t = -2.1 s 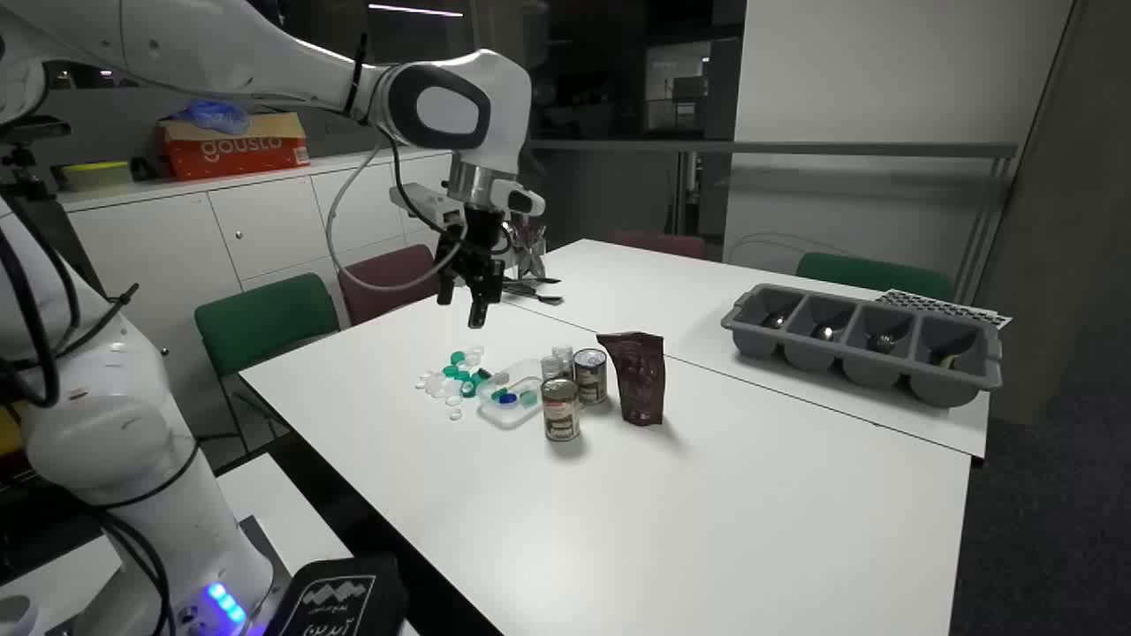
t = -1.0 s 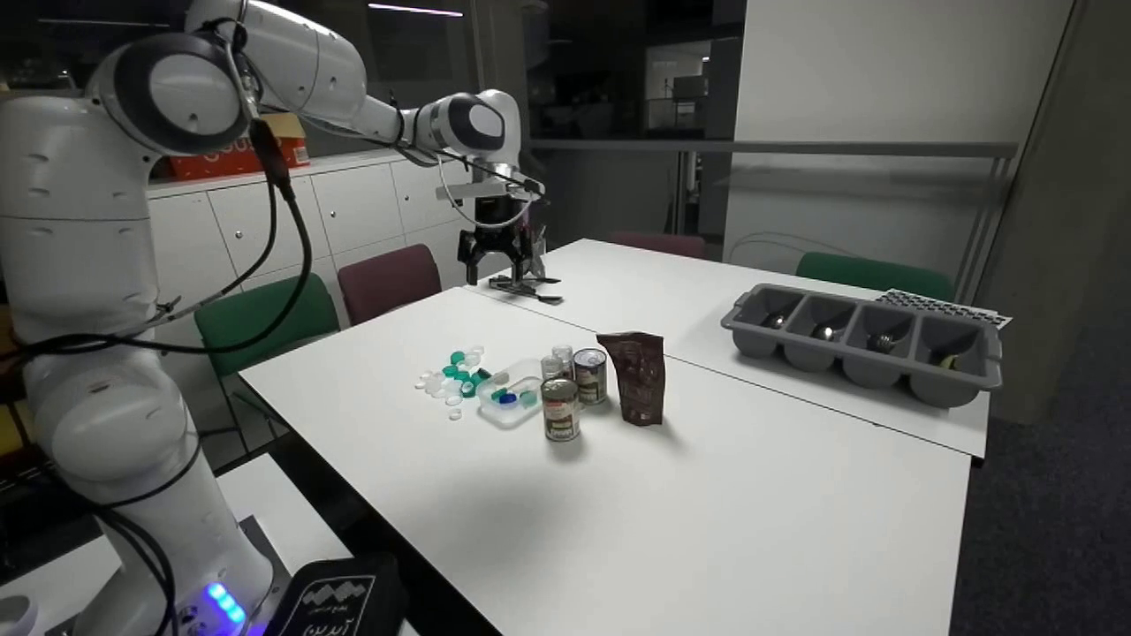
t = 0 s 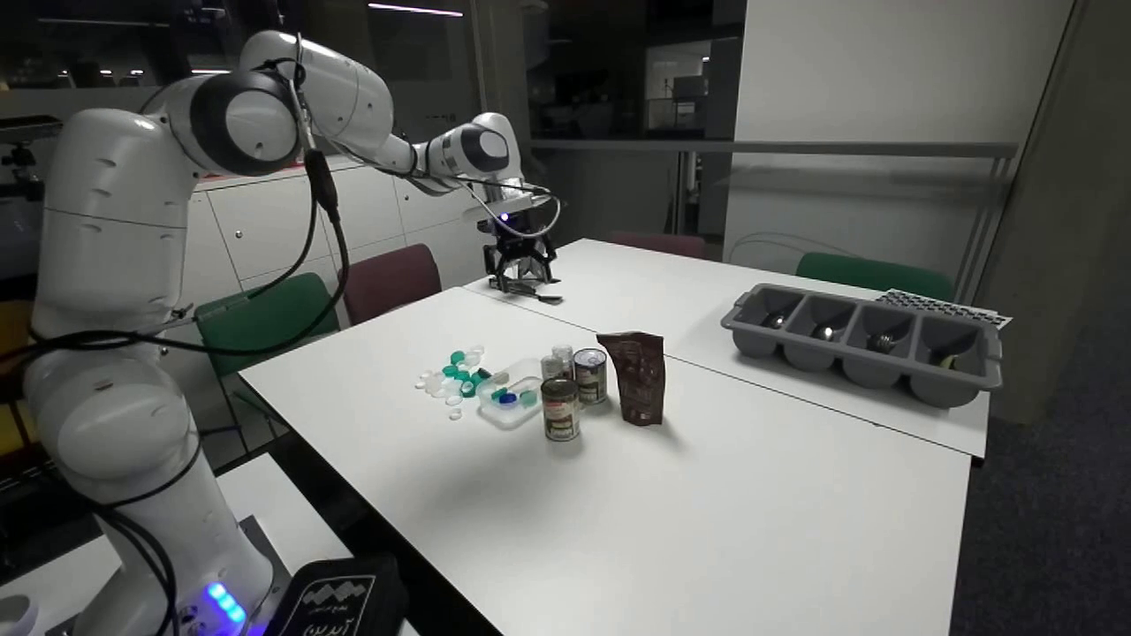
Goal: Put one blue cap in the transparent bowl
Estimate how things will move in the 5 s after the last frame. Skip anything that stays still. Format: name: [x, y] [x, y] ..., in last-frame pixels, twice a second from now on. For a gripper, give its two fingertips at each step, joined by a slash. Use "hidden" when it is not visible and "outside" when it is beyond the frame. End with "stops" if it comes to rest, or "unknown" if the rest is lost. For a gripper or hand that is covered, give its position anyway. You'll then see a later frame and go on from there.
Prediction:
gripper: [547, 284]/[509, 293] [553, 303]/[518, 313] [522, 308]/[489, 310] [516, 305]/[483, 308] [520, 319]/[489, 323] [522, 341]/[496, 347] [507, 353]/[481, 355] [501, 359]/[475, 360] [501, 372]/[477, 372] [499, 374]/[485, 375] [497, 375]/[487, 376]

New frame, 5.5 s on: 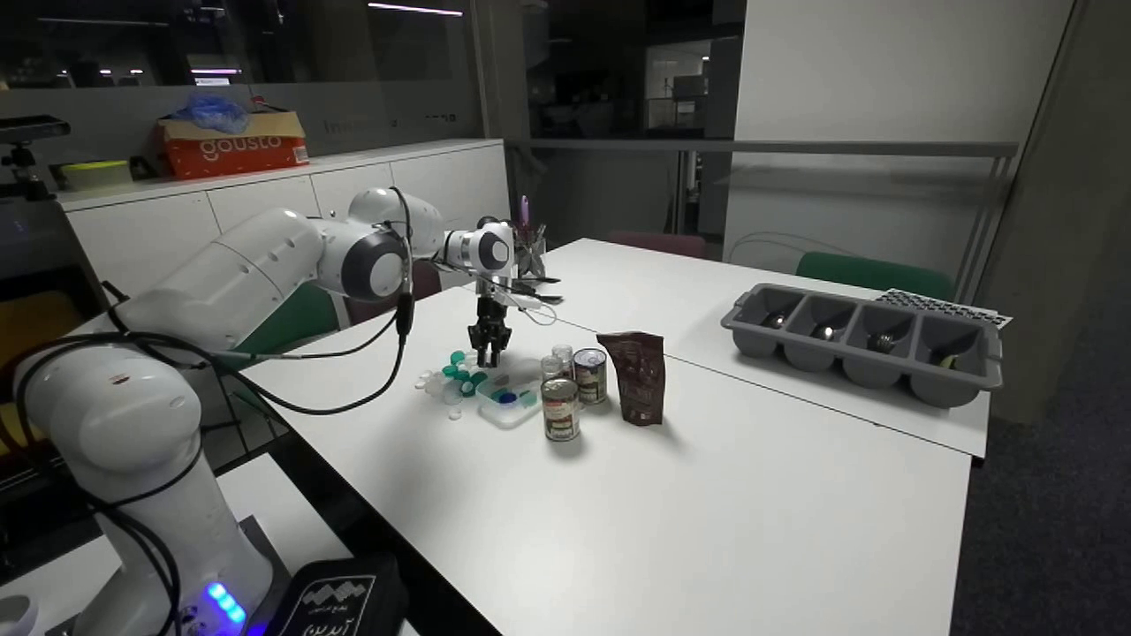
dark teal bottle cap: [488, 364] [491, 351] [505, 354] [503, 364] [500, 372] [473, 345] [457, 316] [467, 329] [478, 354] [485, 366] [497, 372]
gripper: [495, 367]/[484, 368] [498, 353]/[486, 354] [515, 356]/[502, 358] [514, 367]/[500, 370] [509, 376]/[494, 379] [483, 355]/[468, 358] [463, 309]/[448, 313] [478, 330]/[461, 332] [491, 361]/[474, 362] [493, 369]/[476, 370] [506, 379]/[489, 378]

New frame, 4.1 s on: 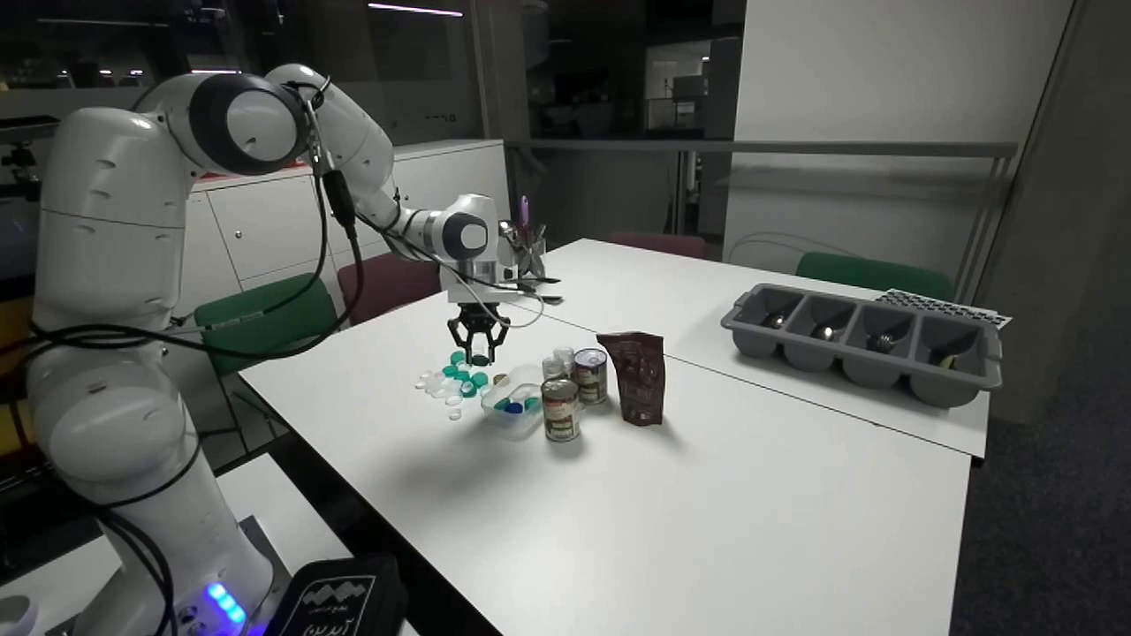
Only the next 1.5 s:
dark teal bottle cap: [481, 360] [487, 368] [499, 376] [504, 401]
gripper: [491, 364]/[473, 365] [498, 372]/[480, 372] [507, 379]/[490, 378] [514, 370]/[479, 367]

